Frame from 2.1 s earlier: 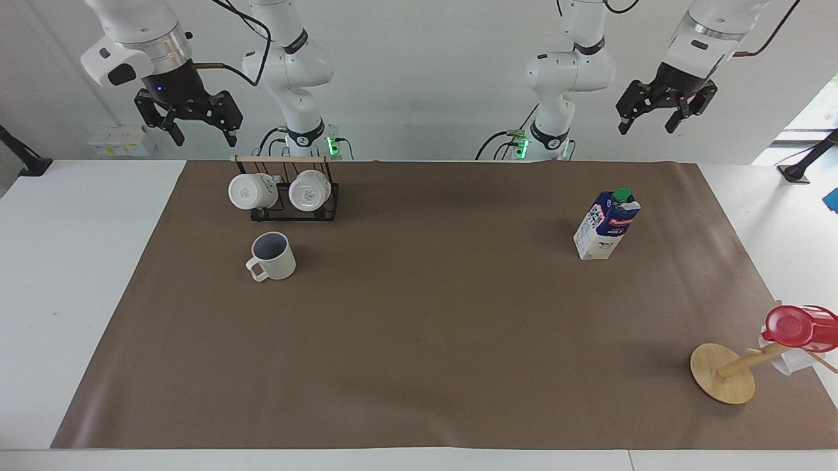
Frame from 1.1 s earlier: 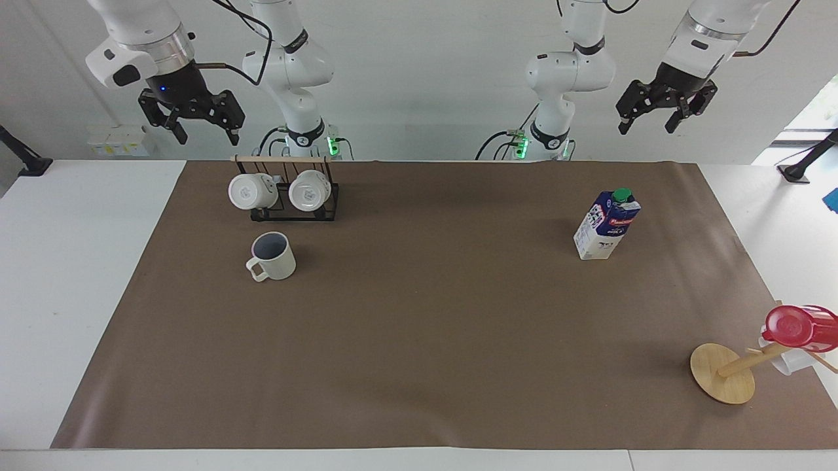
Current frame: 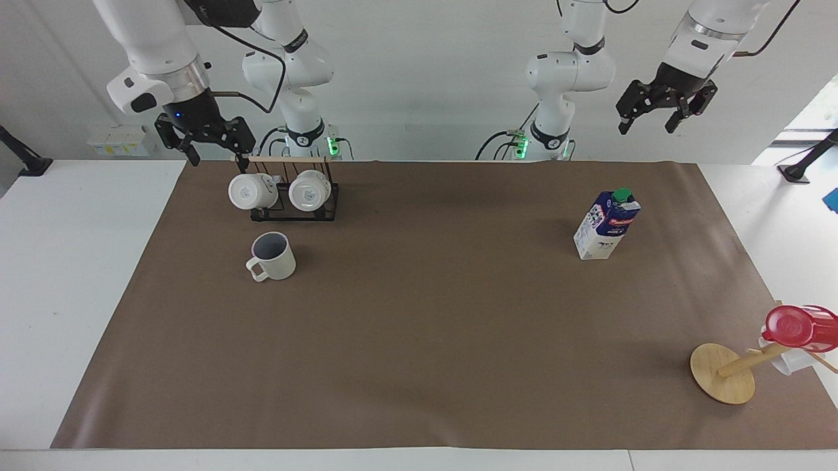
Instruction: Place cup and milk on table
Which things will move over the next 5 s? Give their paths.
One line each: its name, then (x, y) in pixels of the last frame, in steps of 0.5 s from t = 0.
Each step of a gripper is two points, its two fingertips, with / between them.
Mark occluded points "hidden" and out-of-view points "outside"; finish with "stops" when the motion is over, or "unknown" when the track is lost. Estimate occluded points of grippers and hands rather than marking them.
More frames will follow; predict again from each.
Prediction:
white mug with dark interior: (272, 256) (272, 256) (272, 256) (272, 256) (272, 256) (273, 261) (293, 264) (344, 258) (397, 253) (412, 251) (412, 254)
robot's right gripper: (198, 162)/(244, 165) (249, 210)/(290, 214) (264, 244)/(302, 248) (268, 255)/(304, 259) (271, 257)/(297, 261) (284, 262)/(286, 262) (305, 263)/(306, 263) (363, 257)/(365, 258) (413, 254)/(415, 255) (426, 252)/(428, 253) (427, 256)/(428, 257)

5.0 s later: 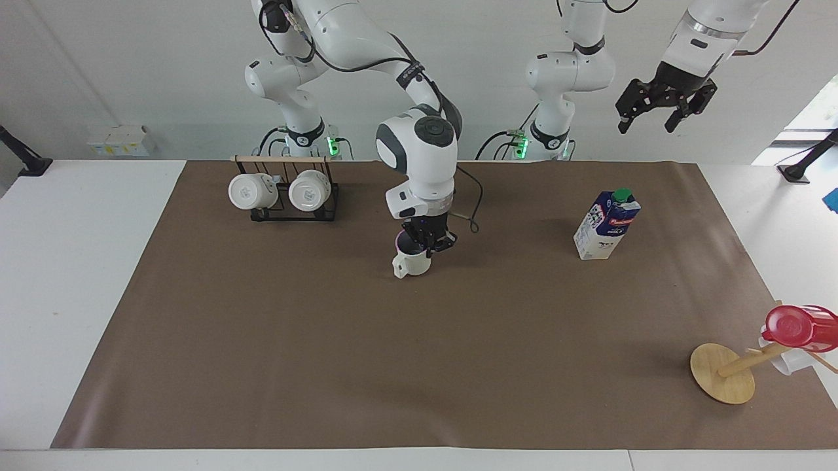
blue and white milk carton: (606, 225) (606, 225) (606, 225) (606, 225) (606, 225) (606, 225) (596, 225) (547, 222) (492, 217) (469, 226) (466, 230)
robot's left gripper: (624, 130)/(667, 129) (618, 162)/(658, 160) (614, 189)/(652, 188) (610, 198)/(648, 199) (603, 209)/(640, 209) (607, 212)/(631, 212) (605, 213)/(624, 213) (542, 203)/(562, 203) (482, 191)/(502, 192) (461, 211)/(480, 209) (460, 215)/(478, 213)
robot's right gripper: (426, 256)/(428, 256) (426, 256)/(428, 257) (431, 254)/(434, 255) (418, 249)/(441, 259) (378, 223)/(415, 234) (334, 211)/(373, 218) (282, 201)/(322, 206) (220, 195)/(261, 198) (184, 194)/(226, 196) (166, 163)/(213, 165) (172, 145)/(221, 146)

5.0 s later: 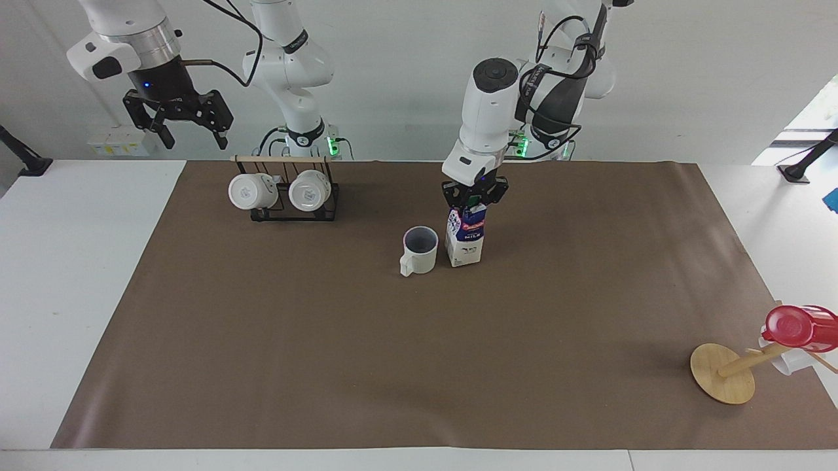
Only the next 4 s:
robot's left gripper: (460, 216)/(478, 214) (461, 218)/(479, 217) (463, 220)/(481, 219) (458, 220)/(486, 218) (460, 216)/(498, 214) (522, 184)/(565, 182) (573, 163)/(617, 160) (610, 162)/(653, 157) (629, 159)/(673, 155)

